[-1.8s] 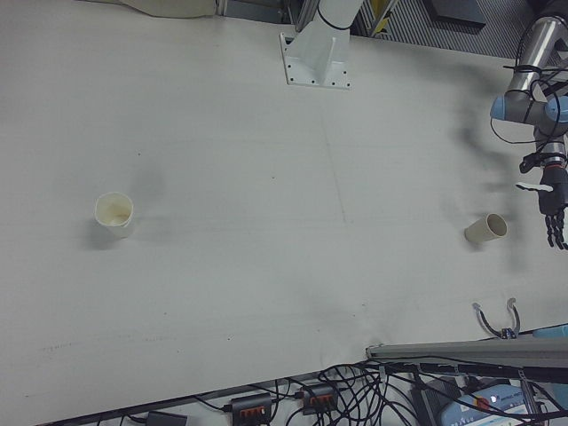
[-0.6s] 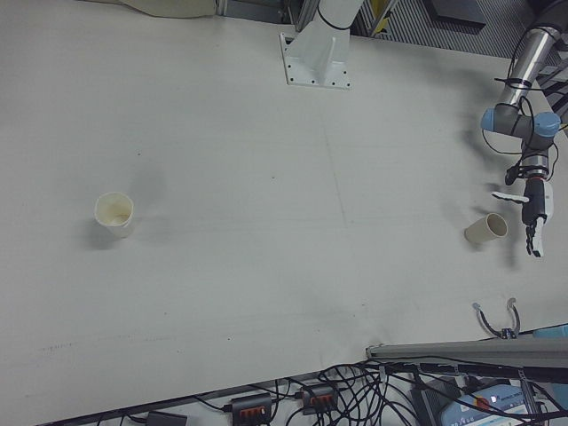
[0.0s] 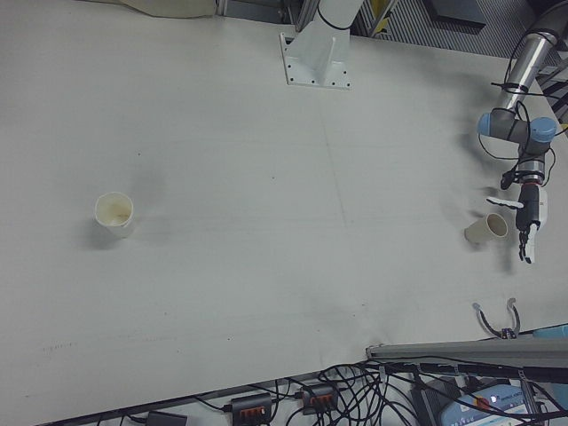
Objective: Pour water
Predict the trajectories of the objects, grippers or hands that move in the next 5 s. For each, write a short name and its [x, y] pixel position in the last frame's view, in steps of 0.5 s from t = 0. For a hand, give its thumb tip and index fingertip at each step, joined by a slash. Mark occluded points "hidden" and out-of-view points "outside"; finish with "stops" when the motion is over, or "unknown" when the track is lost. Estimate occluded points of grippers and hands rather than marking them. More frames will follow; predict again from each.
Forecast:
beige paper cup: [486, 228] [486, 228] [486, 228] [486, 228] [487, 228] [489, 228] [493, 224] [499, 223] [505, 222] [514, 221] [528, 220]
right robot hand: [487, 199]/[531, 262] [483, 201]/[519, 260] [476, 205]/[506, 257] [469, 210]/[493, 253] [465, 216]/[482, 248] [471, 224]/[479, 242] [475, 220]/[480, 235] [480, 219]/[486, 234] [485, 218]/[493, 234] [494, 217]/[503, 234] [511, 217]/[521, 234]

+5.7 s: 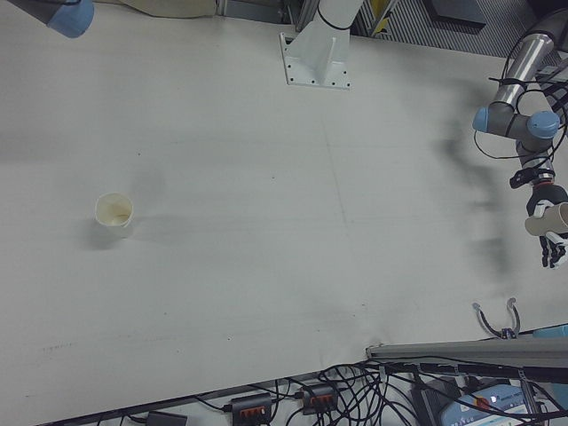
beige paper cup: [548, 219] [562, 218] [564, 216] [565, 215] [566, 213] [565, 213] [564, 212] [564, 212] [565, 209] stops
left robot hand: outside [21, 162]/[0, 240] [36, 164]/[0, 238] [68, 174]/[8, 247] [108, 190]/[19, 262] [120, 190]/[30, 262] [124, 187]/[41, 259] [129, 185]/[51, 257] [134, 187]/[60, 258] [140, 188]/[70, 259] [143, 190]/[77, 260]
right robot hand: [534, 217]/[547, 234] [549, 211]/[564, 231] [551, 209]/[566, 229] [553, 207]/[566, 227] [554, 205]/[566, 226] [553, 205]/[566, 225] [551, 205]/[566, 225] [550, 205]/[566, 225] [551, 202]/[566, 223] stops

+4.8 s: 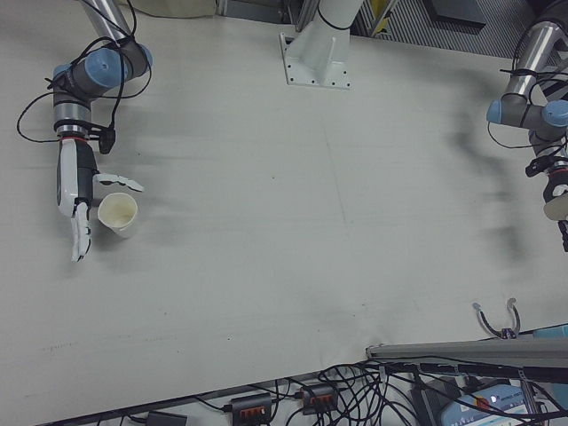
white paper cup: [119, 215] [119, 215] [119, 215] [119, 215] [121, 215] [122, 215] [122, 213] [122, 211] [121, 197] [148, 192] [176, 187]
beige paper cup: [566, 206] [566, 206] [565, 206] [565, 206] [565, 206] [565, 206] [565, 206] [565, 206] [546, 203] [497, 191] [447, 180]
left robot hand: [143, 189]/[75, 260] [143, 192]/[78, 261] [144, 195]/[81, 261] [144, 197]/[79, 264] [147, 200]/[98, 259] [151, 203]/[121, 252] [147, 205]/[125, 239] [144, 207]/[130, 227] [147, 196]/[130, 214] [175, 192]/[160, 209] [203, 189]/[190, 204]
right robot hand: [553, 199]/[566, 219] [552, 199]/[566, 219] [552, 199]/[566, 219] [552, 199]/[566, 219] [552, 199]/[566, 219] [552, 199]/[566, 219] [552, 199]/[566, 219] [552, 199]/[566, 219] [530, 195]/[542, 217] [479, 181]/[488, 204] [428, 166]/[434, 192]

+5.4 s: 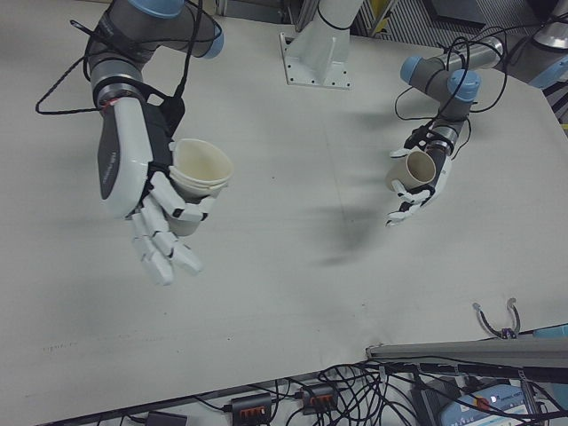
white paper cup: [196, 184] hidden hidden [344, 111] [340, 105] [334, 97] [325, 84] [285, 71] [166, 82] [90, 101] [88, 104]
beige paper cup: [411, 171] [398, 162] [386, 154] [380, 147] [379, 146] [380, 146] [386, 149] [415, 165] [483, 203] [544, 219] [541, 222]
left robot hand: [224, 186]/[212, 201] [295, 142]/[297, 163] [365, 98]/[381, 126] [370, 86]/[386, 114] [365, 75]/[382, 100] [360, 61]/[378, 85] [351, 44]/[371, 69] [311, 43]/[322, 65] [196, 97]/[177, 101] [129, 113]/[96, 121] [127, 116]/[94, 125]
right robot hand: [390, 155]/[394, 183] [379, 146]/[381, 179] [367, 138]/[368, 175] [362, 132]/[360, 161] [361, 130]/[359, 155] [361, 130]/[359, 154] [366, 134]/[366, 157] [392, 155]/[396, 176] [462, 196]/[469, 217] [524, 214]/[536, 233] [519, 211]/[533, 236]

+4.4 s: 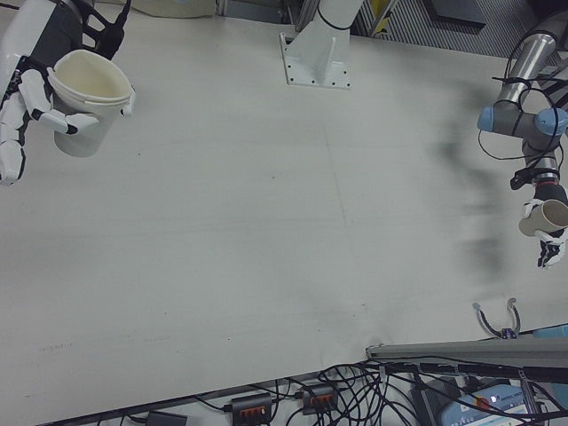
white paper cup: [91, 101] [88, 103] [86, 105] [86, 105] [86, 104] [83, 106] [78, 108] [81, 127] [86, 153] [91, 180] [86, 196]
beige paper cup: [544, 218] [541, 222] [538, 225] [536, 225] [534, 224] [530, 225] [527, 226] stops
left robot hand: [129, 113]/[96, 121] [127, 115]/[95, 124] [126, 118]/[93, 128] [126, 117]/[93, 128] [126, 116]/[93, 127] [123, 119]/[89, 130] [118, 122]/[85, 133] [119, 137]/[86, 152] [122, 158]/[90, 178] [124, 179]/[94, 203] [118, 194]/[90, 219]
right robot hand: [524, 214]/[536, 233] [520, 211]/[534, 235] [515, 209]/[531, 238] [515, 206]/[529, 238] [516, 203]/[528, 237] [522, 199]/[543, 243] [529, 194]/[562, 250] [537, 188]/[566, 248] [546, 182]/[566, 241] [554, 175]/[566, 235] [558, 172]/[566, 231]

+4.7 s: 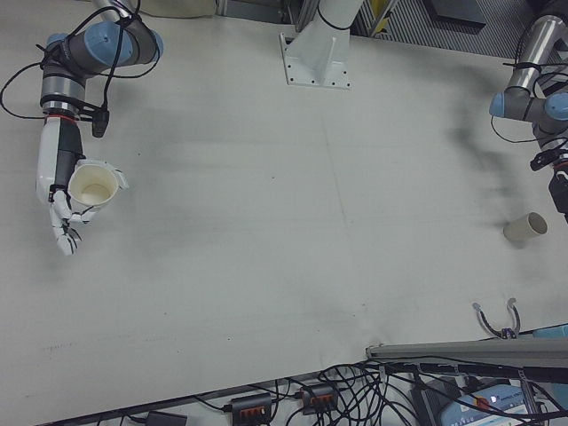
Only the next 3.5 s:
white paper cup: [93, 189] [83, 199] [72, 209] [62, 219] [67, 220] [72, 220] [78, 221] [76, 213]
left robot hand: [125, 186]/[96, 212] [114, 197]/[87, 222] [103, 208]/[77, 232] [92, 219]/[68, 242] [98, 209]/[58, 252] [105, 199]/[49, 263] [112, 188]/[40, 274] [104, 154]/[27, 245]

